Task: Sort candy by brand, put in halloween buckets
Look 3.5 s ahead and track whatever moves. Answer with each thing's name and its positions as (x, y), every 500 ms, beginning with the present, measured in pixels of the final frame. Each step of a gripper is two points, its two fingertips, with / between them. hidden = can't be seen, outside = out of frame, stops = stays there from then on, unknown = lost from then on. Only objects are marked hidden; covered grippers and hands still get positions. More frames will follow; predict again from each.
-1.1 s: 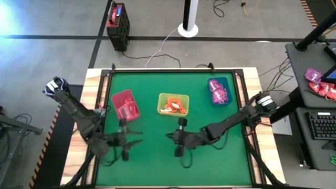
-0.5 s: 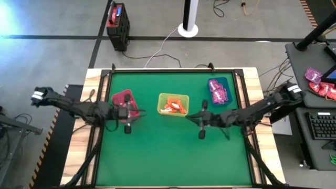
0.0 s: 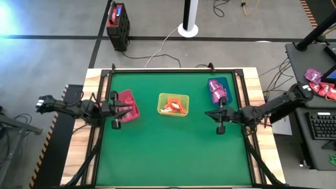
robot's left gripper: (132, 106)/(133, 109) (129, 100)/(130, 103) stops
robot's right gripper: (204, 112)/(204, 112) (219, 105)/(219, 104) (221, 108)/(221, 108) (216, 108)/(216, 108) stops

